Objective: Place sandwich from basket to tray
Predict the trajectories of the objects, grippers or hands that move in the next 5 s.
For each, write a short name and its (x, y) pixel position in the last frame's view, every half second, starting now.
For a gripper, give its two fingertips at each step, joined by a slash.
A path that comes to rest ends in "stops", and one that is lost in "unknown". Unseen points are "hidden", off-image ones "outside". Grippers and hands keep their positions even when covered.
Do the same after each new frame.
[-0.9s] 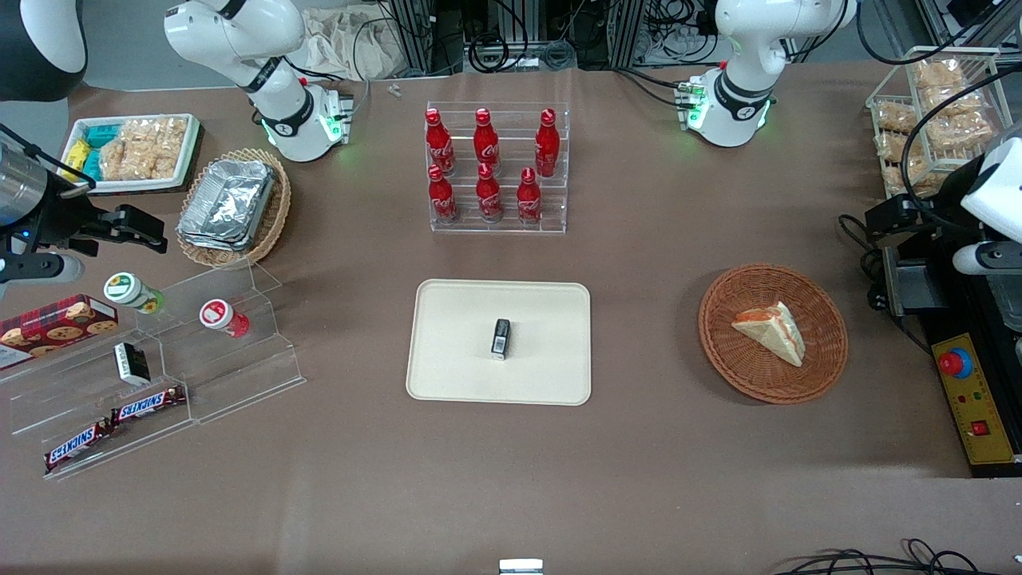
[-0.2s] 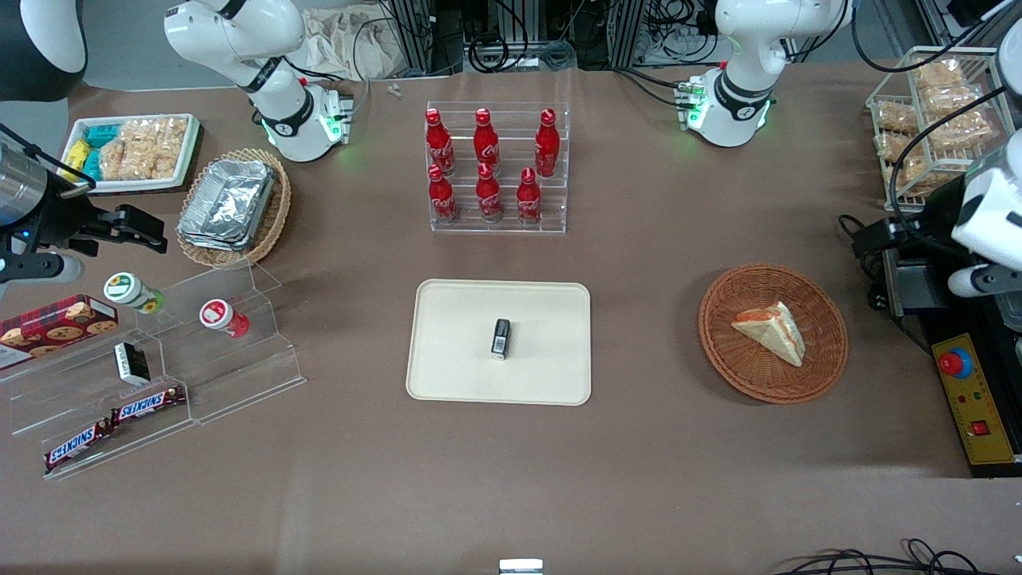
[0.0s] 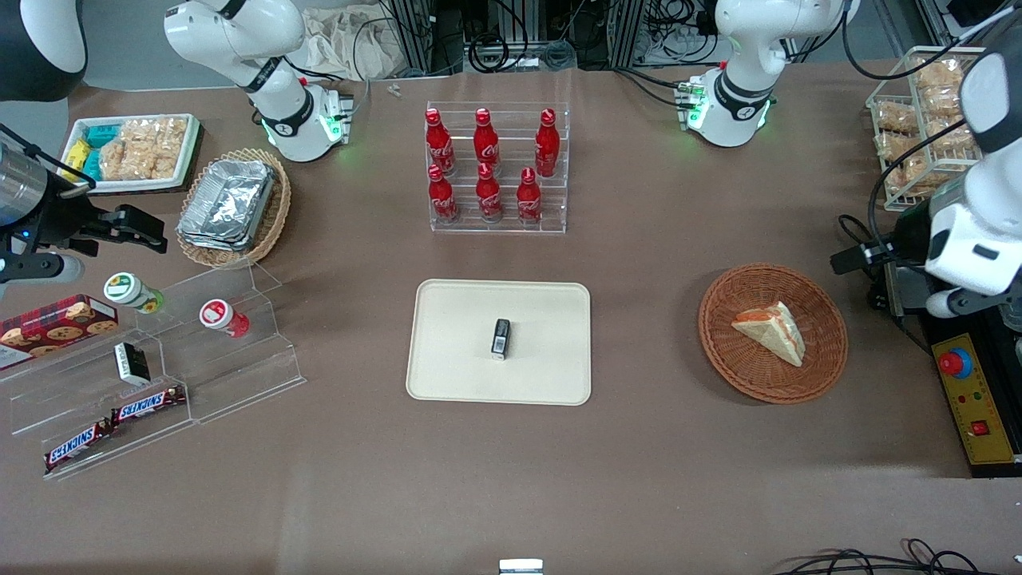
triangular wrapped sandwich: (771, 331) (771, 331) (771, 331) (771, 331) (757, 321) (742, 311) (715, 307) (647, 325) (578, 342) (562, 347) (562, 347)
right gripper: (832, 259)/(837, 272) (793, 295)/(799, 306) (769, 316)/(780, 327) (756, 327)/(769, 338) (744, 314)/(759, 326) (732, 300)/(749, 313) (708, 295)/(726, 308) (639, 321)/(658, 330) (569, 347)/(590, 351) (615, 341)/(638, 346) (696, 324)/(722, 332)

